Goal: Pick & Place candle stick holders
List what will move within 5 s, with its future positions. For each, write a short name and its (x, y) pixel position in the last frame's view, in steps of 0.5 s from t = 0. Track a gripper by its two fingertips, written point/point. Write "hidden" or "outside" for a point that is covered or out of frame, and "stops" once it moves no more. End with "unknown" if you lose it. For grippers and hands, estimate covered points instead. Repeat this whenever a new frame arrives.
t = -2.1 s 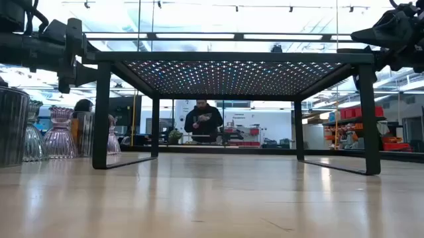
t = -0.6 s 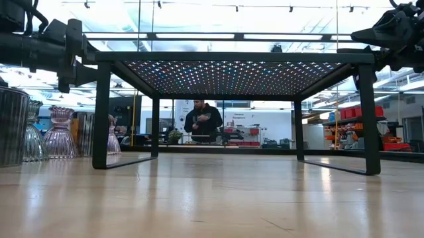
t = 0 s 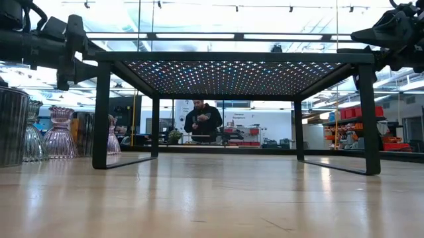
robot's left gripper: (110, 73)/(117, 61) (104, 29)/(108, 12) (107, 13)/(119, 9) (123, 64)/(140, 59) (114, 97)/(132, 97) (106, 106)/(124, 108) (103, 115)/(121, 118) (101, 119)/(119, 124) stops

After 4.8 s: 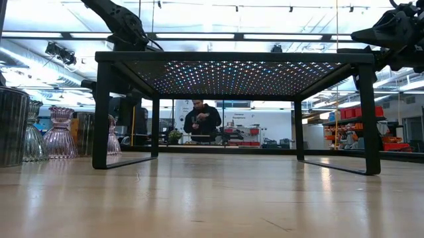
pink ribbed glass candlestick holder: (110, 135) (110, 135) (110, 135) (111, 135) (111, 135) (110, 135) (110, 134) (109, 131) hidden (173, 12) (191, 3)
robot's left gripper: (103, 121)/(120, 125) (102, 121)/(119, 126) (98, 129)/(114, 135) (100, 130)/(112, 134) (100, 130)/(110, 133) (99, 129)/(109, 133) (98, 129)/(108, 133) (100, 115)/(109, 118) (137, 54)/(146, 51) (163, 8)/outside outside
robot's right gripper: (348, 39)/(338, 53) (348, 39)/(338, 53) (348, 39)/(338, 53) (348, 39)/(338, 53) (348, 39)/(338, 53) (348, 39)/(338, 53) (342, 33)/(333, 46) (343, 9)/(335, 25) (334, 12)/(328, 27) outside/(295, 4) outside/(243, 5)

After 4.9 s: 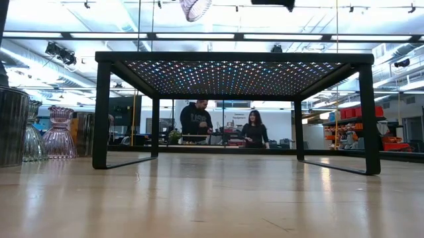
pink ribbed glass candlestick holder: (192, 3) (186, 4) (187, 4) (187, 4) (188, 3) (189, 5) (207, 7) (254, 10) (289, 21) (282, 36) (279, 51)
robot's left gripper: outside outside (169, 1)/outside outside outside outside outside outside outside outside outside
robot's right gripper: outside/(252, 2) outside/(213, 2) outside/(197, 4) outside/(188, 10) outside/(188, 11) outside/(186, 9) outside/(194, 8) (238, 4)/(246, 12) (279, 3)/(283, 11) (264, 31)/(268, 37) (262, 45)/(268, 49)

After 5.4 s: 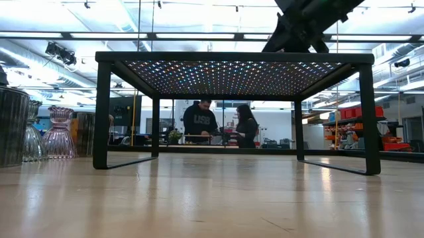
robot's left gripper: outside outside outside outside outside (143, 4)/outside (99, 61)/(109, 62) (86, 95)/(96, 98) (84, 95)/(102, 99) (75, 114)/(100, 118) (80, 112)/(104, 115)
robot's right gripper: (263, 54)/(269, 59) (261, 61)/(267, 65) (258, 61)/(267, 67) (257, 61)/(266, 67) (254, 50)/(265, 59) (263, 7)/(273, 22) outside outside outside outside outside

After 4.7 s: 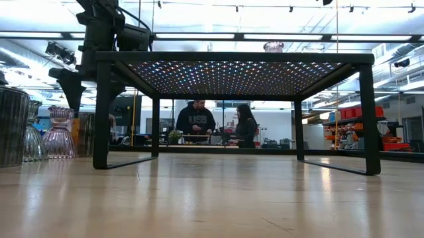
silver ribbed cylindrical candle holder: (90, 134) (90, 134) (91, 134) (91, 134) (91, 134) (88, 134) (91, 134) (92, 125) (94, 115) (114, 73) (134, 29)
pale green glass candlestick holder: (28, 131) (28, 131) (28, 131) (28, 131) (28, 131) (28, 131) (28, 131) (22, 131) (17, 131) stops
robot's left gripper: (75, 115)/(101, 118) (77, 111)/(102, 114) (82, 113)/(105, 114) (82, 113)/(106, 114) (80, 113)/(108, 114) (75, 126)/(103, 128) (79, 127)/(105, 128) (77, 127)/(100, 128) (75, 120)/(99, 120) (101, 74)/(124, 66) (123, 25)/(144, 4)

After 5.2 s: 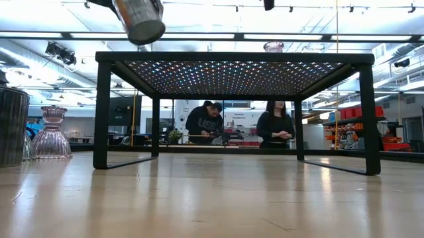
silver ribbed cylindrical candle holder: (139, 17) (155, 6) (179, 2) (193, 5) (203, 5) (206, 3) (209, 1) (211, 0) hidden hidden hidden
robot's left gripper: (124, 18)/outside (133, 2)/outside outside (179, 8)/outside (187, 3)/outside (179, 2)/outside (177, 3)/outside outside outside outside outside
robot's right gripper: outside outside outside/(228, 1) outside outside/(214, 8) outside/(191, 11) outside/(191, 8) outside outside outside outside

